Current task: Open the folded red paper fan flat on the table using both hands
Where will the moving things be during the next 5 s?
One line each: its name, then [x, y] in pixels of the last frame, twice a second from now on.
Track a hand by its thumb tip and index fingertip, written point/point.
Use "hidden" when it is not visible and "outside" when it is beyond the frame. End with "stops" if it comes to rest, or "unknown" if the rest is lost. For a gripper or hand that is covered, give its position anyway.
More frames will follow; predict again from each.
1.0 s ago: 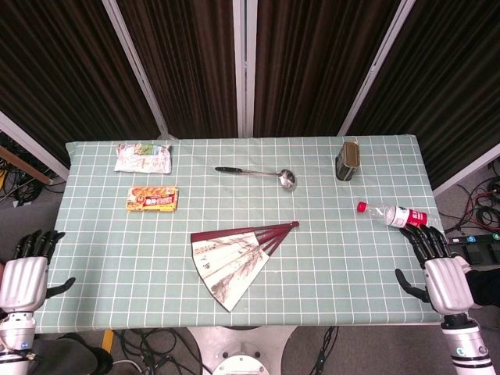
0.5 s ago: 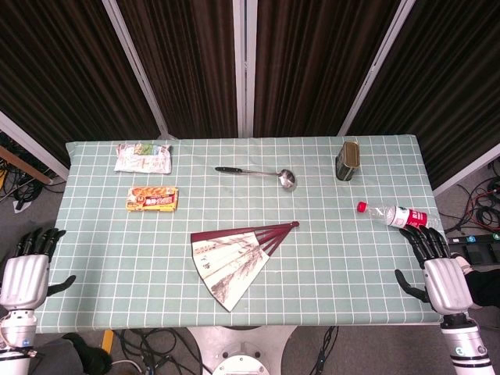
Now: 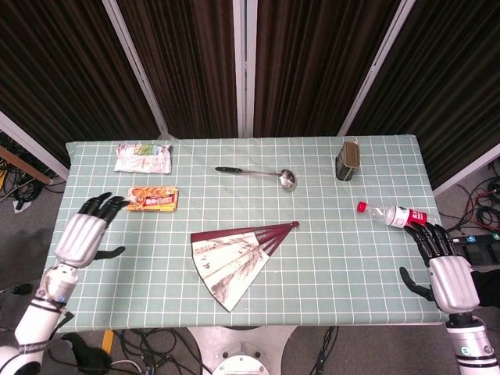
red paper folding fan: [235, 259] [235, 259] [235, 259] [235, 259] [235, 259] [234, 261] [226, 261] [216, 250] [214, 242] [217, 240] [221, 241]
left robot hand: [124, 248]/[130, 202] [203, 237]/[217, 209] [224, 241]/[235, 214] [231, 244]/[242, 220] [236, 245]/[246, 224] [236, 244]/[242, 229] [230, 239]/[232, 228] [218, 232]/[218, 221] [207, 230]/[203, 221] [207, 233]/[202, 224] [213, 237]/[208, 227]
right robot hand: [402, 268]/[405, 227] [402, 267]/[405, 226] [402, 266]/[405, 225] [405, 265]/[408, 223] [407, 265]/[411, 223] [408, 265]/[413, 223] [405, 264]/[409, 223] [379, 263]/[378, 223] [328, 262]/[319, 223] [290, 253]/[284, 216] [264, 246]/[255, 214]

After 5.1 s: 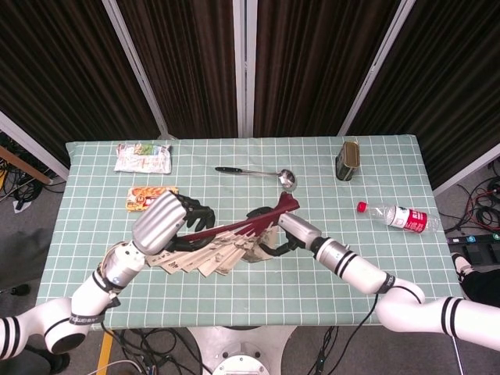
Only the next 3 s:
red paper folding fan: [222, 241] [222, 225] [232, 210] [237, 208] [238, 209] [240, 216] [240, 222]
left robot hand: [214, 237]/[209, 227] [202, 230]/[197, 222] [188, 226]/[195, 213] [189, 231]/[200, 221] [190, 237]/[198, 227] [185, 247]/[200, 228] [178, 262]/[204, 227]
right robot hand: [260, 245]/[248, 216] [275, 210]/[266, 191] [302, 188]/[295, 180] [306, 192]/[300, 184] [306, 200]/[301, 191] [309, 210]/[302, 197] [315, 228]/[308, 197]

